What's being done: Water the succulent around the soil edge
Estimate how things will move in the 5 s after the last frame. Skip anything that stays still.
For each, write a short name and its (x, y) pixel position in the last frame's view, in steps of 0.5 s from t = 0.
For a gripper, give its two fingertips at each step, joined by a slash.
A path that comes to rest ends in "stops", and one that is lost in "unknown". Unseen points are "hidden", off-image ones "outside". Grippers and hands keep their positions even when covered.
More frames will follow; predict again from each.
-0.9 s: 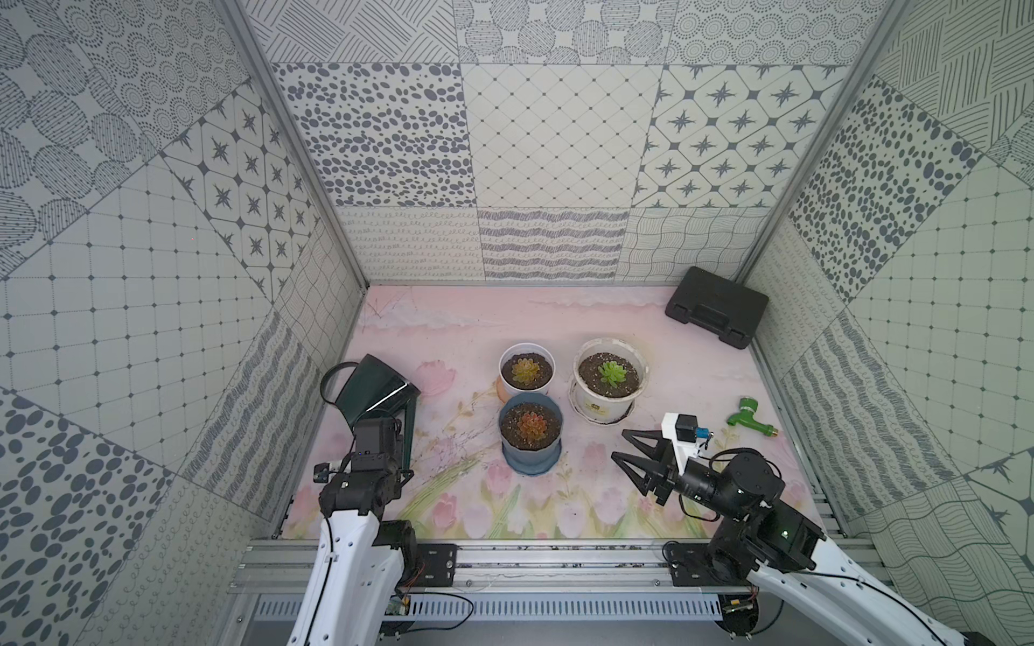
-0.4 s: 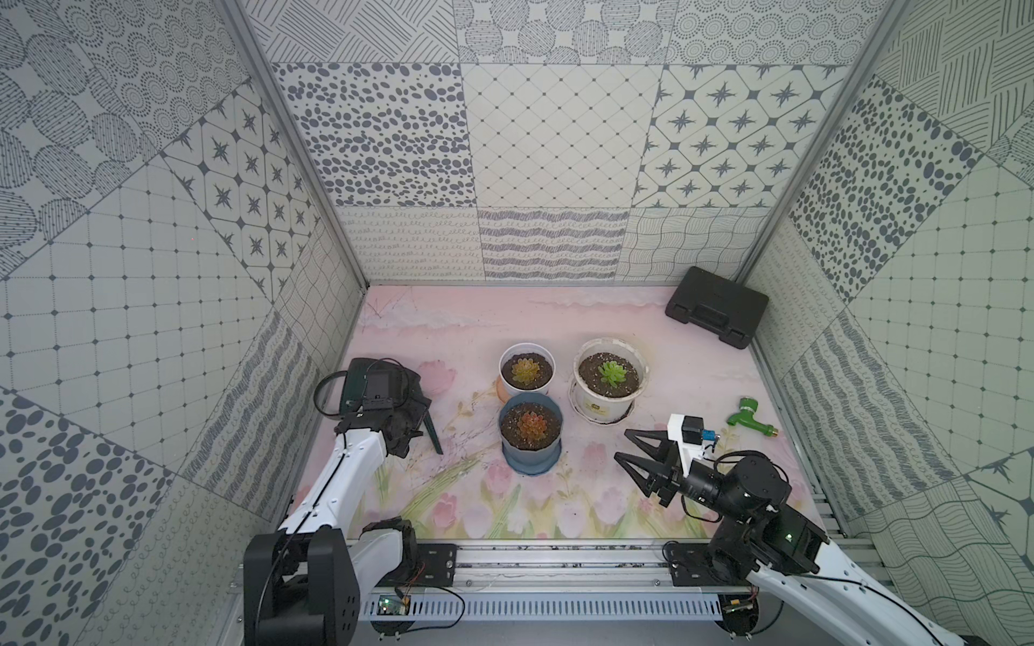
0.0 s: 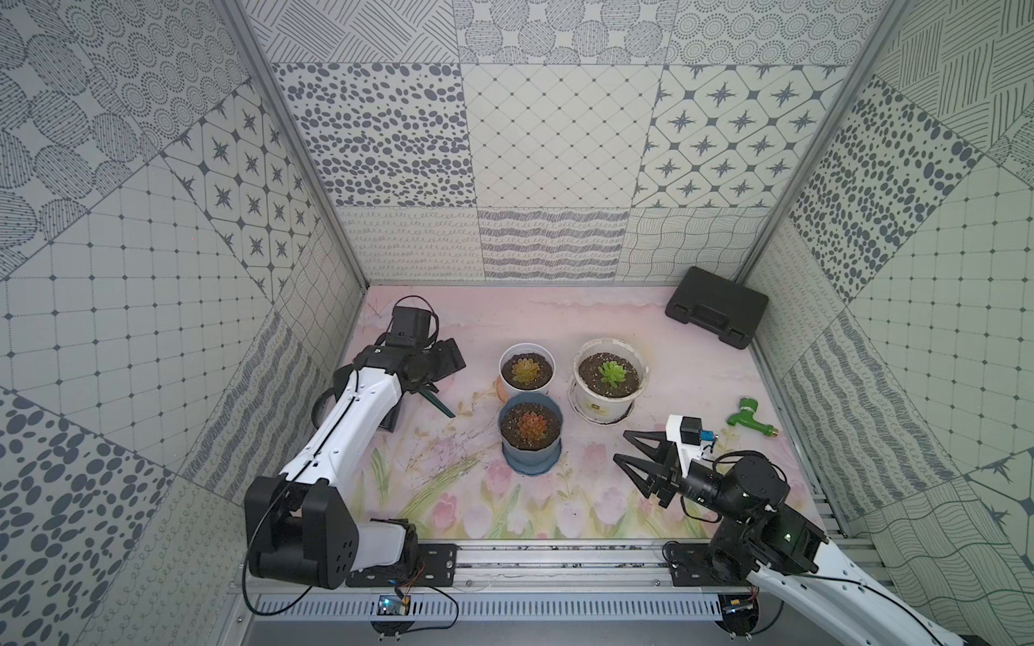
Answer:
dark green watering can: (368, 397) (367, 397) (368, 393) (361, 386) (394, 370) (438, 352) (443, 366) (444, 396) (446, 409) stops
robot's left gripper: (429, 375)/(460, 359) (437, 360)/(455, 388) (436, 360)/(435, 386) (430, 364)/(429, 369) (426, 315)/(427, 322) (412, 285)/(415, 288) (425, 302)/(426, 304) (443, 331)/(447, 340) (429, 340)/(444, 356) (386, 330)/(414, 338) (356, 382)/(397, 371)
robot's right gripper: (614, 456)/(623, 435) (612, 458)/(620, 437) (607, 468)/(614, 444) (603, 480)/(607, 451) (607, 482)/(609, 451) (609, 482)/(611, 451) (601, 478)/(604, 450) (591, 476)/(595, 449) (595, 473)/(600, 445) (593, 464)/(611, 428) (656, 377)/(703, 372)

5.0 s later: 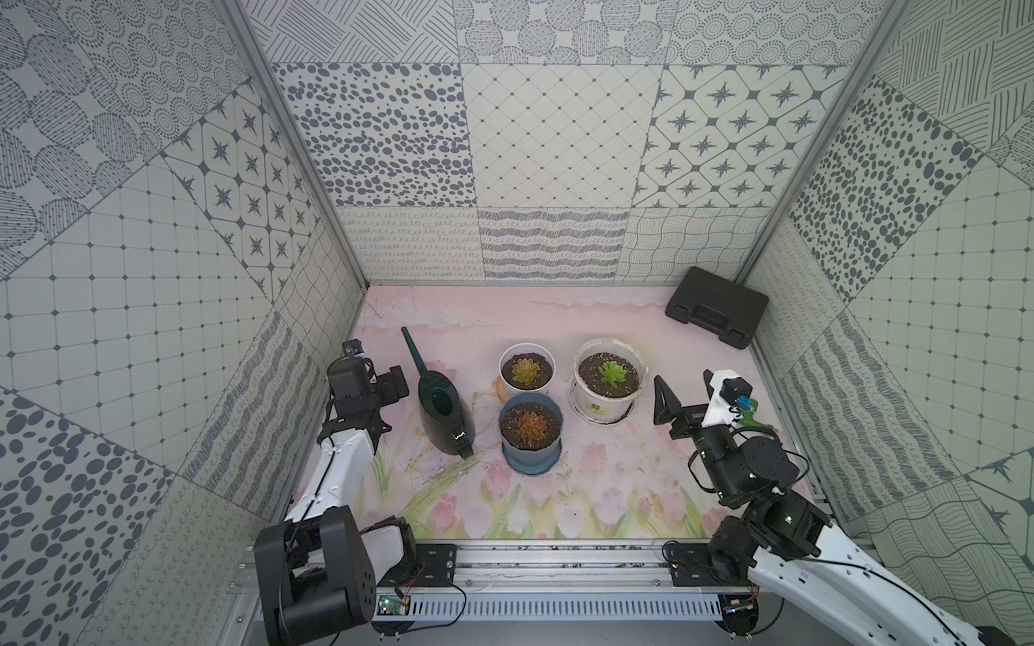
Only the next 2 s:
dark green watering can: (443, 407) (458, 402) (472, 397) (480, 395) (481, 394)
robot's left gripper: (356, 382)/(397, 371) (385, 406)/(424, 394) (401, 393)/(438, 385) (412, 385)/(449, 381) (414, 383)/(451, 378)
robot's right gripper: (656, 377)/(703, 372) (709, 357)/(754, 373) (681, 373)/(720, 382) (663, 363)/(701, 365) (660, 365)/(698, 367)

